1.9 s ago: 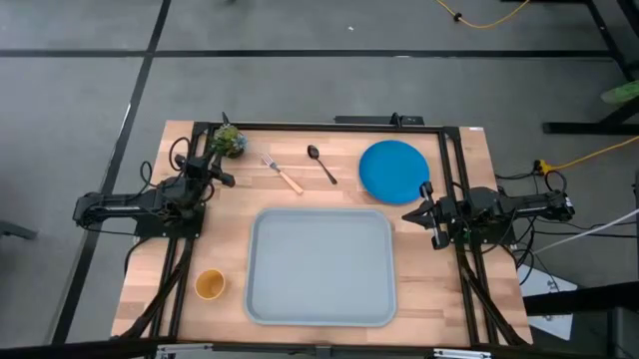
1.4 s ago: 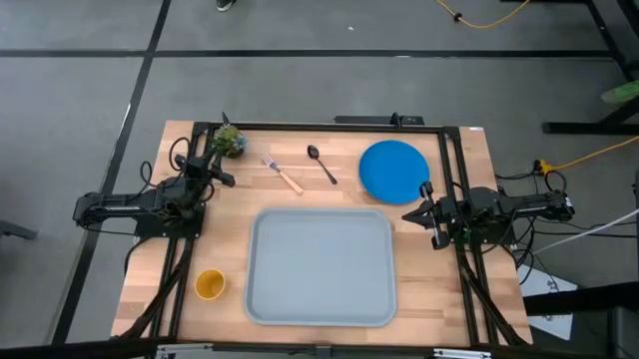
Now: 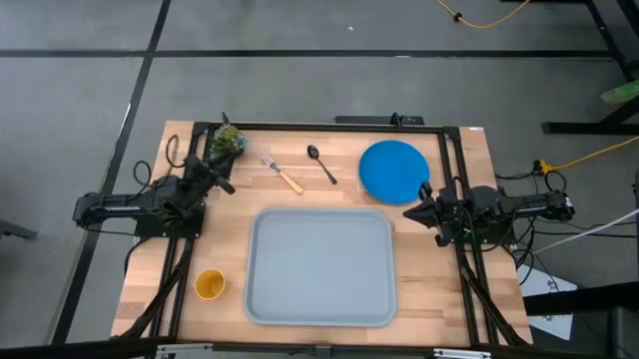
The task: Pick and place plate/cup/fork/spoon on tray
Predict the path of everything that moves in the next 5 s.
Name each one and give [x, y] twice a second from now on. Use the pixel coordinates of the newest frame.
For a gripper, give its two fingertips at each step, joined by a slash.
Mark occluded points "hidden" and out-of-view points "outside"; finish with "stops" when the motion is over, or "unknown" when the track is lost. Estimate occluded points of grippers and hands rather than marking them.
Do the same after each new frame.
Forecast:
robot's left gripper: [232, 152]/[235, 154] [229, 148]/[232, 150] [234, 154]/[236, 157] [226, 215]/[220, 220] [247, 233]/[244, 238] [258, 224]/[256, 229] [258, 220]/[256, 225] [257, 223]/[255, 227] [253, 234]/[252, 239] [255, 238]/[253, 247] [251, 266]/[249, 275]

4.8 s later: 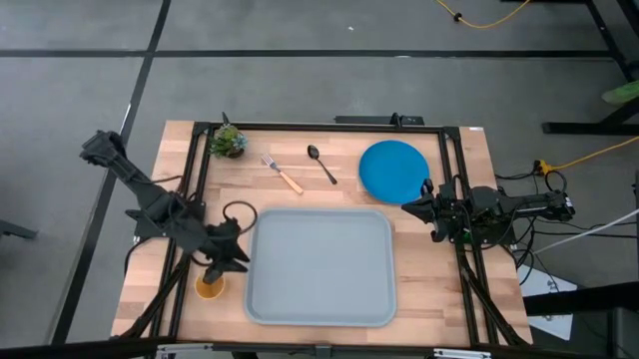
yellow cup: [210, 284] [210, 284] [210, 284] [210, 284] [210, 284] [210, 284] [210, 284] [217, 282] [248, 263] [289, 233] [290, 229]
robot's left gripper: [250, 261]/[248, 269] [254, 266]/[253, 275] [240, 280]/[237, 289] [214, 274]/[211, 282] [218, 260]/[217, 268] [214, 262]/[212, 271] [217, 263]/[216, 272] [222, 263]/[223, 269] [235, 267]/[235, 268] [287, 218]/[287, 218] [282, 226]/[282, 226]

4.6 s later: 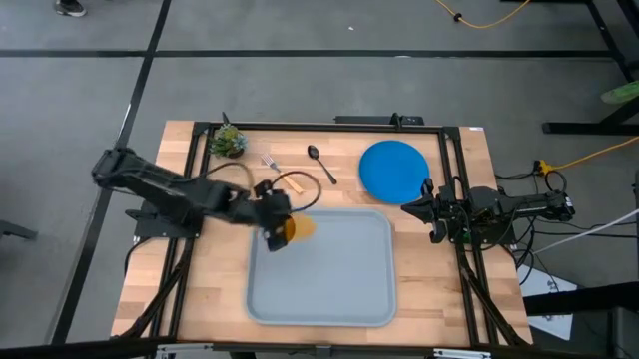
yellow cup: [298, 227] [288, 229] [278, 231] stops
robot's left gripper: [292, 216]/[292, 216] [277, 225]/[277, 225] [273, 224]/[273, 224] [271, 223]/[272, 224] [271, 223]/[272, 225] [271, 222]/[272, 225] [271, 220]/[273, 227] [271, 219]/[275, 227] [271, 211]/[275, 219] [247, 199]/[248, 208] [254, 200]/[255, 209]
robot's right gripper: [402, 208]/[402, 208] [402, 208]/[402, 208] [402, 208]/[402, 208] [402, 208]/[402, 208] [402, 208]/[402, 208] [402, 208]/[402, 208] [402, 208]/[402, 208] [402, 208]/[402, 208] [402, 208]/[402, 208] [402, 205]/[402, 204] [422, 179]/[422, 178]

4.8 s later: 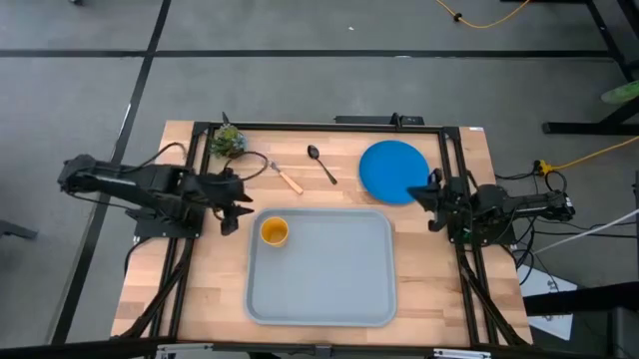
blue plate: [393, 172] [393, 172] [393, 172] [393, 172] [393, 172] [393, 172] [393, 172] [393, 172] [393, 169] [399, 163] [371, 177]
robot's right gripper: [409, 189]/[409, 188] [428, 167]/[429, 166] [395, 166]/[396, 165] [394, 176]/[395, 175] [392, 189]/[393, 189] [390, 189]/[394, 183] [392, 187]/[397, 181] [395, 203]/[397, 195] [399, 202]/[401, 195] [401, 194]/[401, 193] [380, 192]/[380, 192]

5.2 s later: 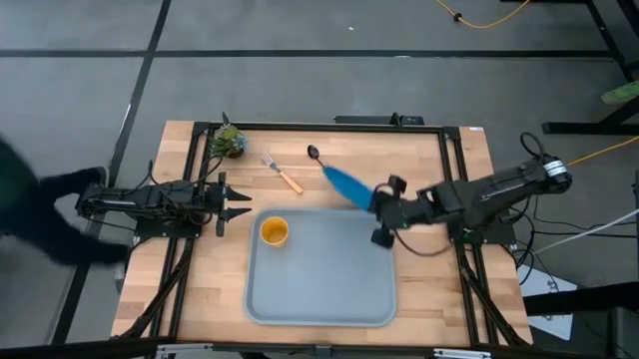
blue plate: [351, 188] [346, 266] [343, 275] [340, 272] [339, 271] [339, 271] [337, 271] [327, 271] [321, 271] stops
robot's right gripper: [366, 213]/[366, 213] [372, 291]/[371, 291] [365, 306]/[364, 302] [364, 304]/[363, 300] [383, 288]/[383, 285] [386, 283]/[386, 280] [383, 279]/[383, 276] [365, 278]/[365, 275] [376, 262]/[376, 259] [358, 189]/[361, 187] [333, 161]/[336, 159]

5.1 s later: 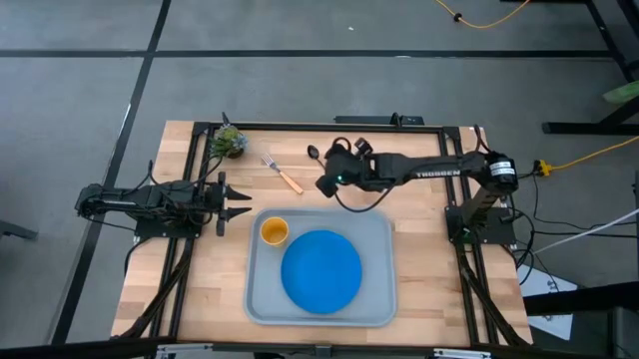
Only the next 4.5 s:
robot's right gripper: [329, 161]/[332, 159] [303, 144]/[305, 142] [280, 155]/[282, 153] [286, 165]/[287, 163] [288, 174]/[290, 172] [265, 152]/[267, 150] [278, 173]/[280, 170] [278, 178]/[279, 175] [280, 175]/[283, 171] [283, 180]/[287, 175]

